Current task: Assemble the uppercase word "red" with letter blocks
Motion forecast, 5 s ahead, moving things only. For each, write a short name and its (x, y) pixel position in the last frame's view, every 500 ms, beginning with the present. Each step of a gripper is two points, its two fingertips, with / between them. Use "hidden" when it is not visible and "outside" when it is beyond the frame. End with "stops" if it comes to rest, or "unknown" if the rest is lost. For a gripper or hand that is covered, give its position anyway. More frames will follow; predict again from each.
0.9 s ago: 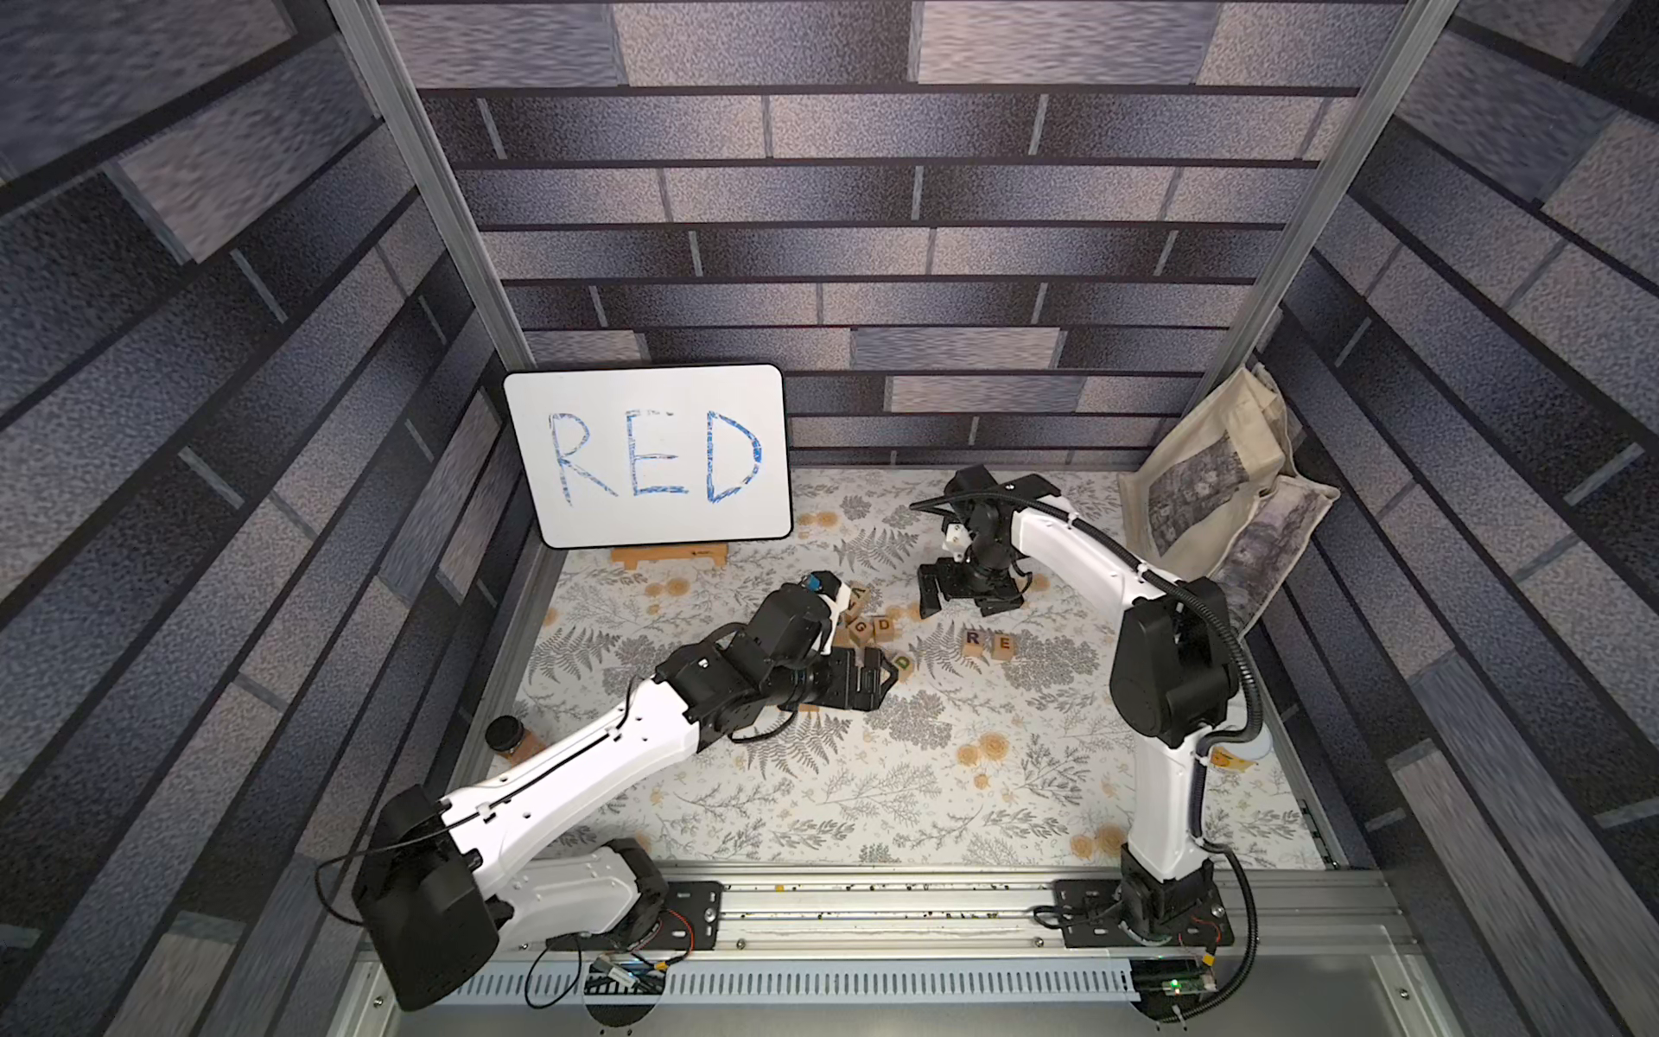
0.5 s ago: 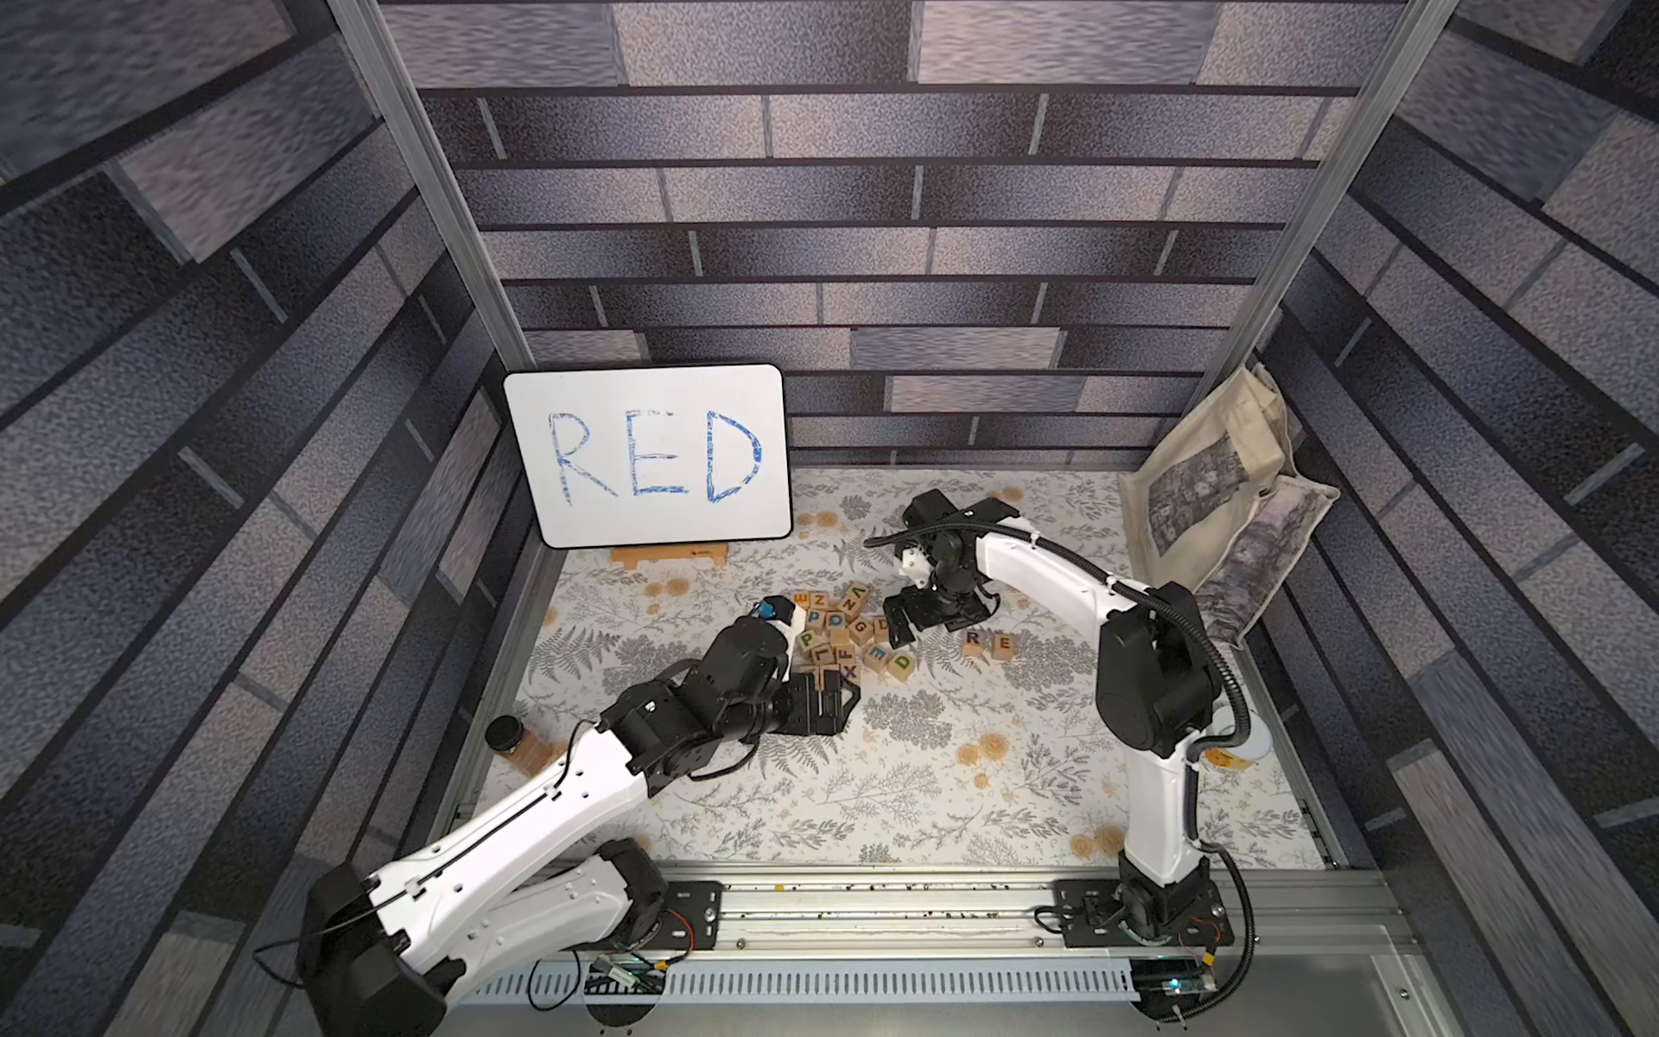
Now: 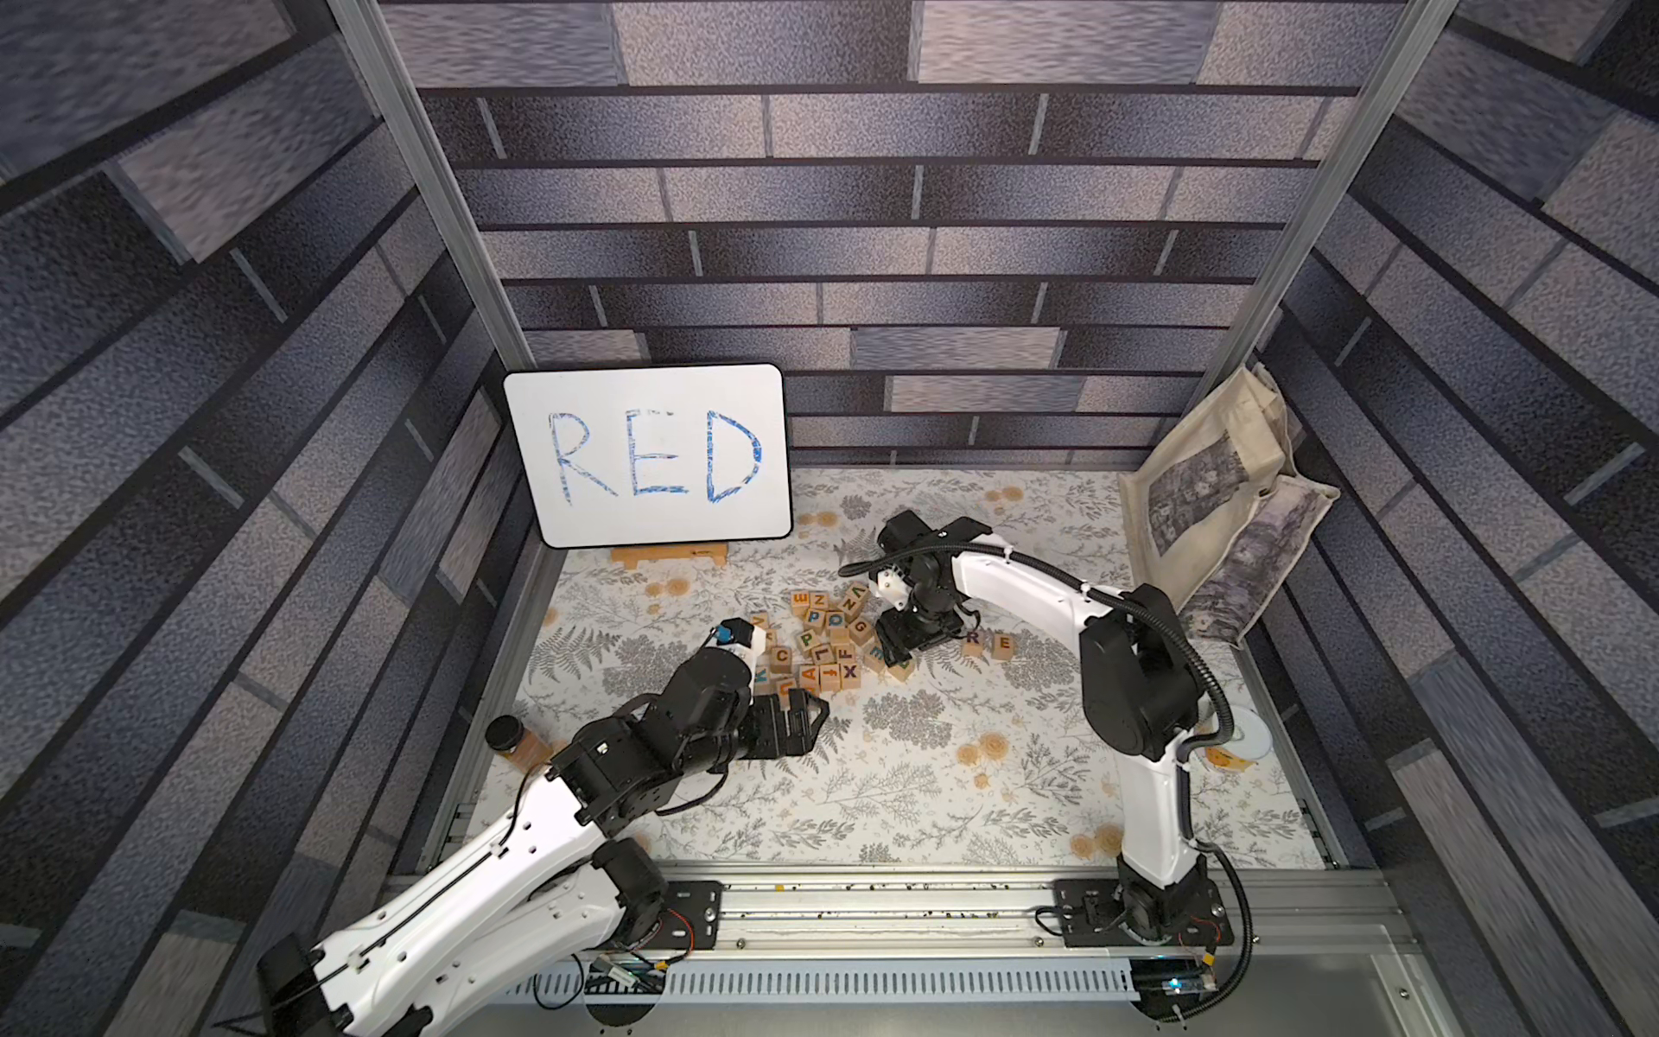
robot's left gripper: (765, 714)/(827, 710) (757, 718)/(819, 711) (756, 718)/(818, 710) (754, 717)/(815, 706) (764, 693)/(825, 683) (781, 686)/(842, 678) (802, 681)/(862, 674) (835, 674)/(895, 671) (855, 676)/(917, 678) (866, 671)/(928, 676) (877, 662)/(938, 669)
robot's right gripper: (888, 664)/(919, 649) (893, 681)/(915, 669) (898, 678)/(912, 670) (895, 649)/(910, 642) (901, 634)/(917, 626) (945, 628)/(962, 623) (977, 643)/(996, 640) (1006, 651)/(1025, 650) (1020, 660)/(1039, 661) stops

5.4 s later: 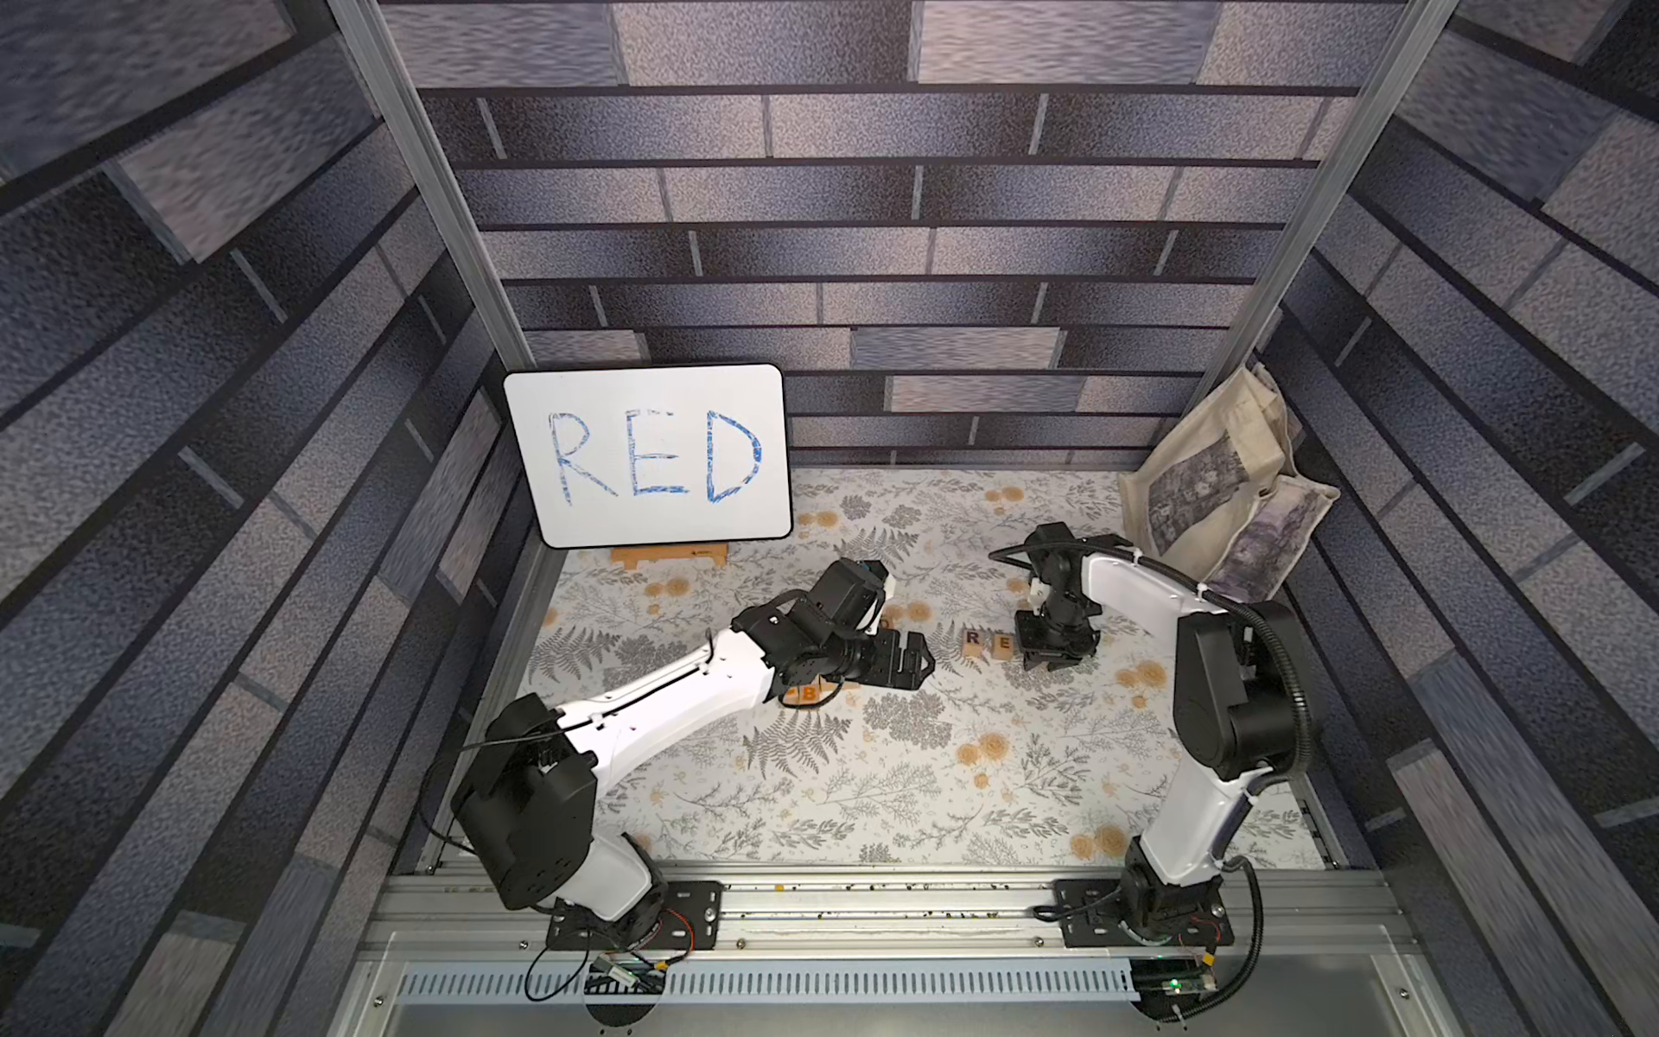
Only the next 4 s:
robot's left gripper: (872, 661)/(933, 666) (866, 660)/(927, 664) (866, 660)/(926, 664) (866, 660)/(926, 664) (841, 644)/(903, 647) (701, 631)/(764, 615) (598, 652)/(660, 621) (584, 637)/(642, 605) (603, 612)/(663, 592)
robot's right gripper: (1029, 666)/(1048, 668) (1029, 660)/(1047, 661) (1026, 661)/(1048, 664) (1023, 664)/(1048, 668) (1017, 657)/(1080, 669) (1021, 654)/(1084, 669) (1042, 637)/(1107, 644) (1053, 631)/(1118, 635) (1062, 599)/(1124, 607)

